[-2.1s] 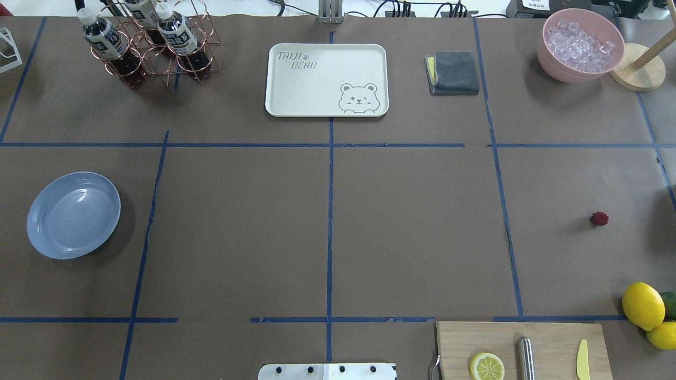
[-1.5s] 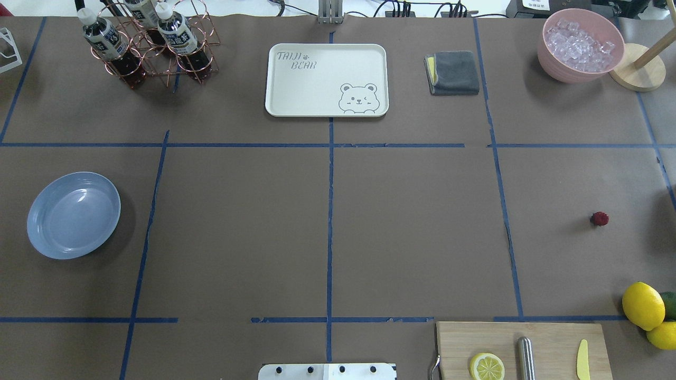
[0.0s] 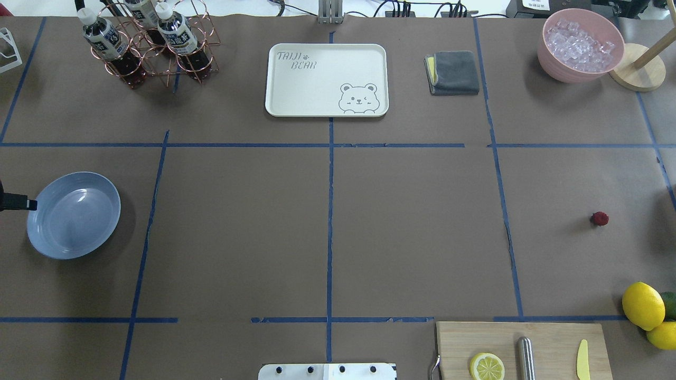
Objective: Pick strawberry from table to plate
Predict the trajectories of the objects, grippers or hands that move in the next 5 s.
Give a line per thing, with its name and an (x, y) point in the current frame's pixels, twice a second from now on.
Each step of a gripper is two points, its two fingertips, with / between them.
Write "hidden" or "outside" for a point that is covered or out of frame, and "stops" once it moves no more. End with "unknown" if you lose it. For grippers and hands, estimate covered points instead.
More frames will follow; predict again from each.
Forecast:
light blue plate: (74, 215) (74, 215) (74, 215) (75, 215) (82, 213) (111, 172) (169, 151) (273, 173) (326, 217) (330, 227) (330, 229)
robot's left gripper: (1, 207)/(35, 206) (14, 208)/(45, 207) (21, 210)/(48, 209) (32, 212)/(44, 211) (42, 212)/(45, 212) (50, 183)/(52, 183) (118, 149)/(120, 148) (231, 189)/(232, 188) (288, 235)/(289, 234) (288, 243)/(290, 242) (272, 241)/(302, 225)
robot's right gripper: outside outside outside outside outside outside outside (628, 143)/(665, 148) (604, 162)/(640, 167) (596, 172)/(631, 177) (589, 189)/(624, 193)

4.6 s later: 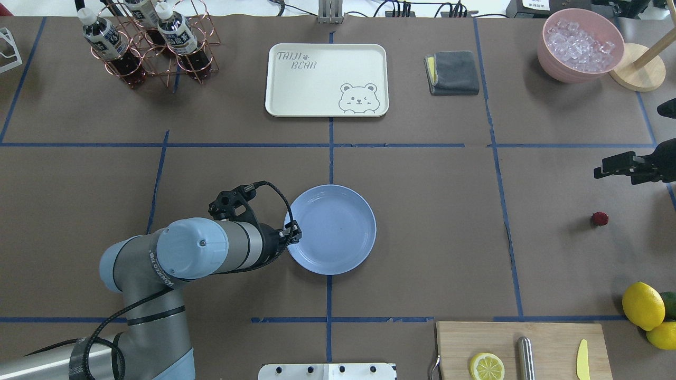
red strawberry: (599, 218) (599, 218) hidden hidden hidden (599, 218) (600, 216) (595, 209) (568, 184) (475, 174) (372, 206)
robot's left gripper: (285, 244)/(293, 239) (266, 236)/(300, 217) (261, 227)/(297, 208) (260, 226)/(296, 207) (260, 226)/(296, 207) (260, 226)/(296, 207) (260, 226)/(296, 207) (258, 220)/(294, 200) (233, 191)/(269, 172) (183, 164)/(224, 152) (105, 136)/(148, 134)
robot's right gripper: (596, 175)/(631, 180) (583, 198)/(619, 201) (577, 219)/(612, 219) (575, 219)/(608, 219) (577, 218)/(608, 219) (583, 215)/(613, 215) (588, 214)/(605, 214) (591, 206)/(603, 206) (562, 175)/(575, 176) (457, 166)/(471, 168) (366, 201)/(380, 205)

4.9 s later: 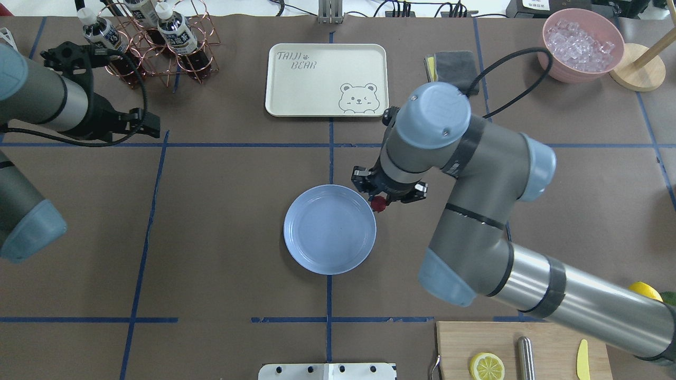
red strawberry: (378, 204) (340, 219) (328, 224) stops
robot's left gripper: (116, 137)/(159, 134) (46, 127)/(91, 132) (14, 118)/(61, 125) (12, 117)/(58, 124) (6, 113)/(53, 120) outside/(16, 113) outside outside outside outside outside
robot's right gripper: (375, 196)/(389, 200) (332, 212)/(346, 215) (323, 217)/(336, 220) (318, 218)/(339, 223) (319, 186)/(360, 197) (415, 129)/(460, 136) (558, 107)/(603, 102) outside outside stops

